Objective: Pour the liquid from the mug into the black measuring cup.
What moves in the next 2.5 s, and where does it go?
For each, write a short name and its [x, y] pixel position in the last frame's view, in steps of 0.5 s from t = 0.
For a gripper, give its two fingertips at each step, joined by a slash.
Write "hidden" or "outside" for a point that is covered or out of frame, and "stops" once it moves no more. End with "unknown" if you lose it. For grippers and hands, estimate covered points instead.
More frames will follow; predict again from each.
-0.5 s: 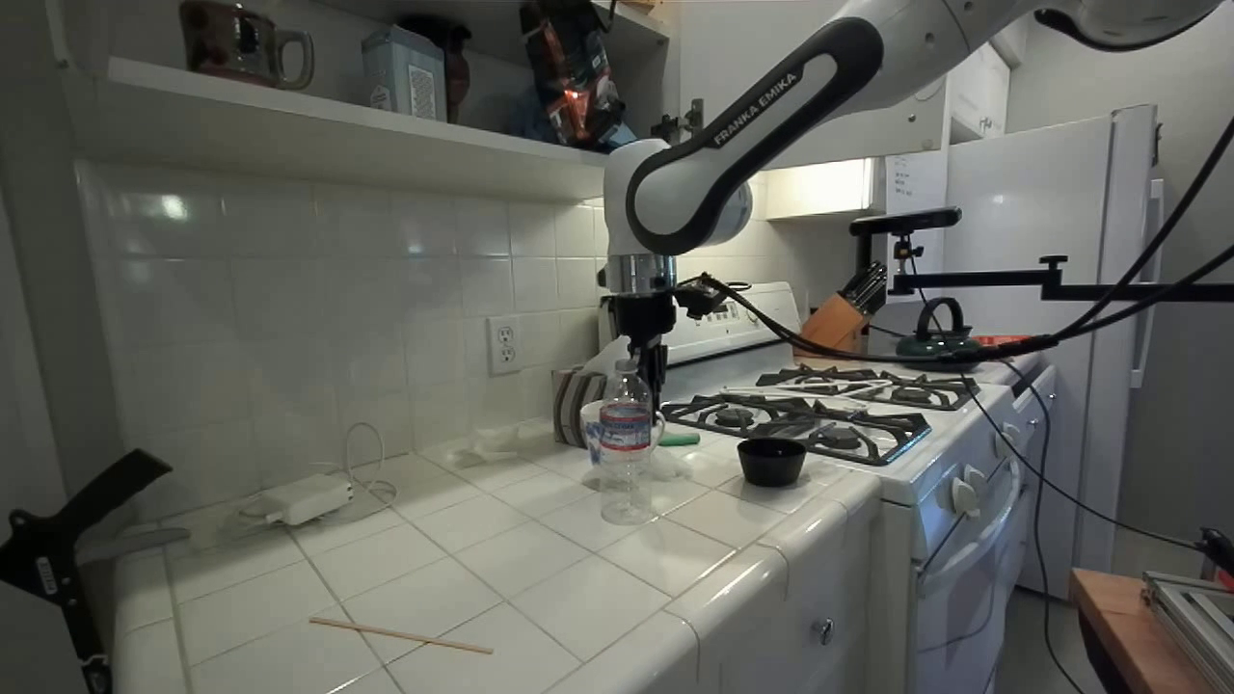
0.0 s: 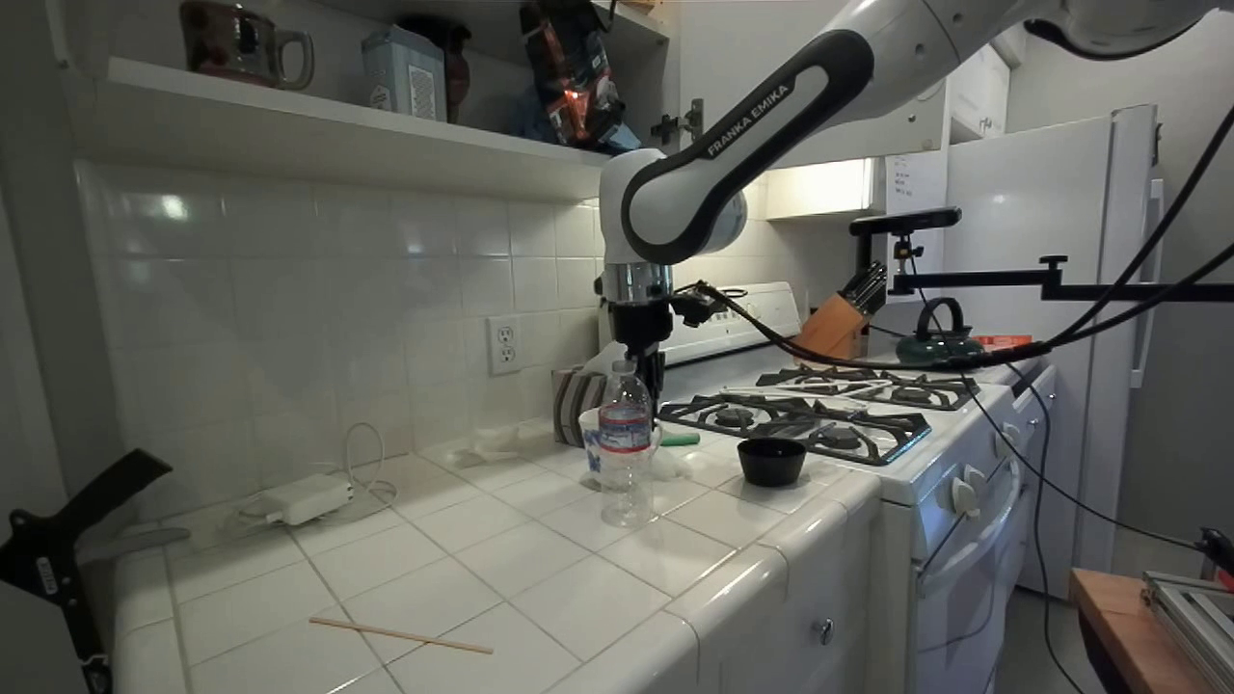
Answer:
gripper: [651, 426]/[648, 430] [651, 425]/[648, 430] [650, 424]/[647, 429] [643, 425]/[640, 429] [645, 420]/[637, 431] [668, 396]/[650, 416]

